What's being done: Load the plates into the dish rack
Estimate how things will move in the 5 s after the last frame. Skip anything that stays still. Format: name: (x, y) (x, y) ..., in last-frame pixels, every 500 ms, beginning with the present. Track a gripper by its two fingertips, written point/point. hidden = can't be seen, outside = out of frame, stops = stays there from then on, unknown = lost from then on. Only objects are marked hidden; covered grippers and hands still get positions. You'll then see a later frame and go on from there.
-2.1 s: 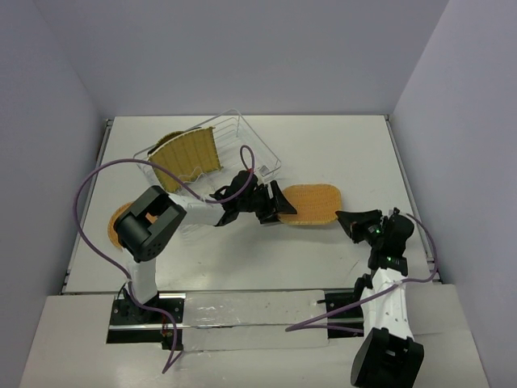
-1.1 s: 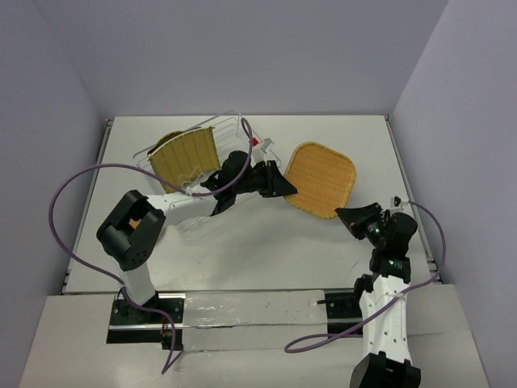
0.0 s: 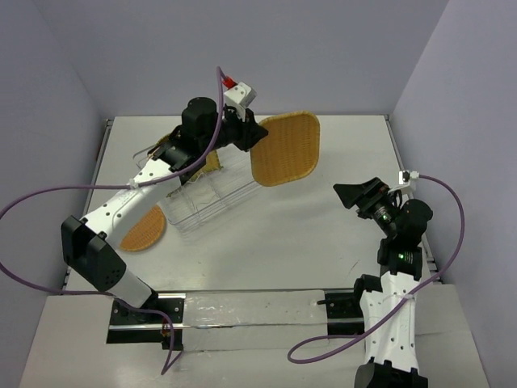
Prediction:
square orange woven plate: (285, 149) (235, 133) (202, 144) (192, 154) (190, 154) (193, 161) (194, 161) (195, 159) (197, 157) (197, 159) (195, 163)
robot's left gripper: (265, 129)/(268, 131) (212, 117)/(215, 119) (181, 133)/(185, 135) (171, 145)/(175, 147) (169, 145)/(173, 147) (176, 153)/(179, 156) (177, 150)/(180, 153) (177, 148)/(180, 150) (177, 145)/(181, 148) (178, 147)/(182, 150) (177, 155)/(181, 158)
robot's right gripper: (336, 184)/(350, 192) (334, 185)/(349, 191) (333, 185)/(348, 191) (331, 185)/(345, 190) (329, 186)/(342, 191) (327, 187)/(340, 191) (326, 188)/(338, 191) (325, 187)/(336, 189) stops

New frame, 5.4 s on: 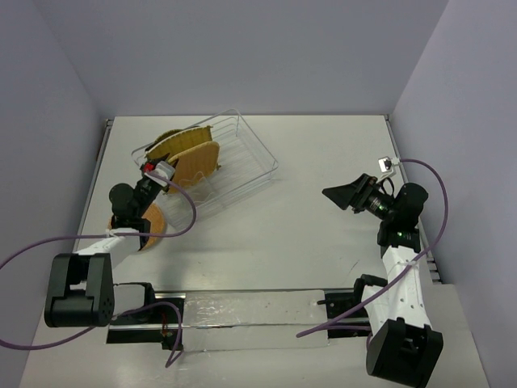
square orange woven plate: (193, 166) (184, 168) (181, 168) (180, 168) (180, 168) (180, 168) (179, 167) (179, 167) stops
robot's left gripper: (169, 152)/(178, 158) (160, 147)/(184, 163) (162, 122)/(186, 139) (189, 131)/(203, 158) (192, 135)/(201, 159) (186, 137)/(198, 159) (186, 144)/(192, 155) (188, 148)/(188, 149) (187, 145)/(188, 146) (188, 149)/(189, 150) (184, 139)/(196, 160)

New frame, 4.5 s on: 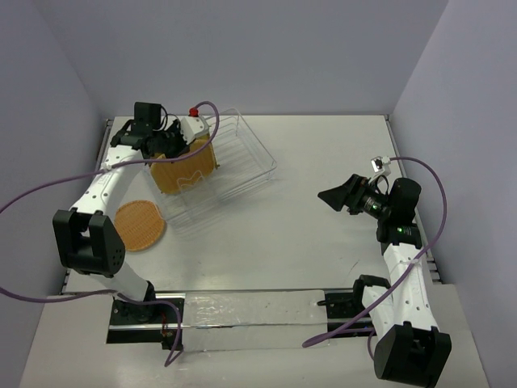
round orange woven plate: (137, 226) (137, 226) (137, 226) (137, 226) (137, 226) (137, 226) (137, 226) (135, 220) (127, 210) (124, 212) (125, 217)
robot's left gripper: (188, 149)/(189, 150) (184, 139)/(196, 160) (168, 110)/(192, 135) (117, 145)/(142, 126) (94, 224)/(100, 195) (115, 253)/(115, 226) (121, 252)/(121, 226) (122, 244)/(122, 229) (111, 227)/(111, 227) (88, 198)/(88, 198) (94, 215)/(98, 189)
robot's right gripper: (319, 193)/(333, 194) (319, 193)/(333, 194) (320, 194)/(334, 193) (319, 193)/(333, 194) (316, 194)/(329, 197) (314, 194)/(326, 199) stops

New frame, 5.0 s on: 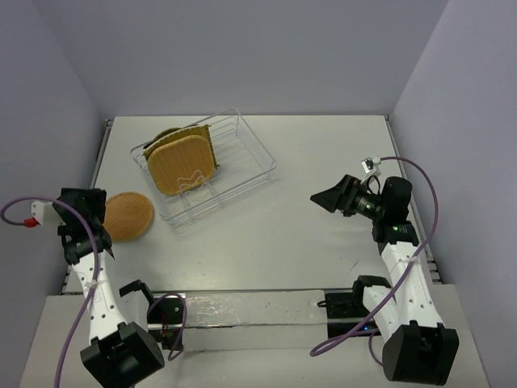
round orange woven plate: (125, 217) (125, 217) (125, 217) (125, 214) (128, 208) (129, 205) (117, 193) (70, 144) (154, 86) (225, 132) (205, 147)
robot's left gripper: (93, 213)/(97, 189) (112, 245)/(114, 219) (110, 238)/(109, 213) (111, 234)/(108, 212) (120, 228)/(120, 223) (121, 221)/(121, 221) (102, 205)/(102, 205) (54, 158)/(54, 158) (130, 88)/(130, 88) (209, 124)/(209, 124) (191, 140)/(191, 140)

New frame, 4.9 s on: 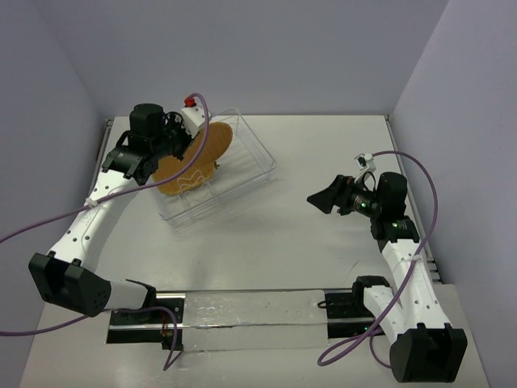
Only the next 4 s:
round orange woven plate: (207, 145) (191, 160) (186, 171) (187, 176) (189, 178) stops
robot's left gripper: (193, 137)/(193, 137) (179, 154)/(179, 154) (181, 158)/(181, 158) (178, 162)/(178, 162) (187, 165)/(187, 165) (187, 164)/(191, 178) (169, 106)/(196, 131) (74, 149)/(97, 126) (76, 176)/(92, 148)
robot's right gripper: (308, 197)/(324, 196) (308, 198)/(324, 197) (307, 199)/(323, 199) (307, 200)/(323, 199) (308, 200)/(324, 199) (308, 200)/(325, 200) (315, 194)/(335, 195) (340, 185)/(363, 196) (348, 183)/(371, 198)

